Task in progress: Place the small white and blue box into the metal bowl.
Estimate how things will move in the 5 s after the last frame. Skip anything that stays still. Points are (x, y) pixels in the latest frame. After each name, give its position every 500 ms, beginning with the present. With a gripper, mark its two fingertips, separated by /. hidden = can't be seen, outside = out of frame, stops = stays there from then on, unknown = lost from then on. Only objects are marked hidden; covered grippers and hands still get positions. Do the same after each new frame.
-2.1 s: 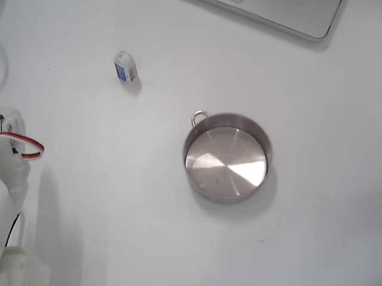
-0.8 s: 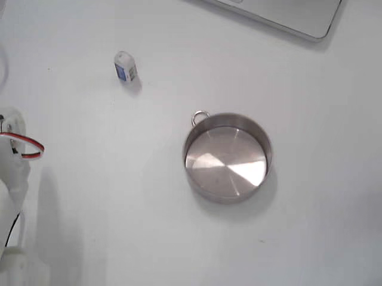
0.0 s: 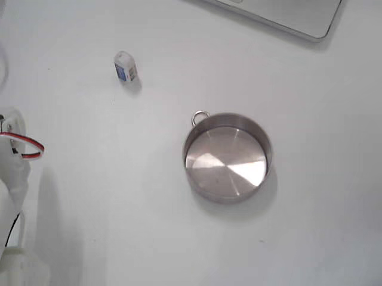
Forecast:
white robot gripper: outside outside outside (24, 73)/(31, 73) (77, 47)/(83, 47) (108, 44)/(114, 46) (110, 50)/(129, 53) (110, 57)/(140, 61) (107, 63)/(144, 67) (103, 69)/(147, 74) (105, 67)/(150, 72)

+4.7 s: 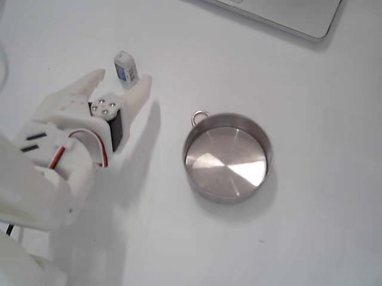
small white and blue box: (125, 67) (125, 67) (125, 67) (127, 67) (129, 68) (133, 63) (165, 62) (226, 118) (216, 160) (205, 167) (205, 166)
white robot gripper: (102, 71)/(148, 77) (107, 64)/(152, 69) (110, 60)/(154, 66) (115, 59)/(151, 64) (120, 60)/(145, 64) (124, 56)/(147, 59) (156, 54)/(182, 59) (225, 106)/(245, 119) (251, 114)/(273, 137) (156, 33)/(168, 39) outside

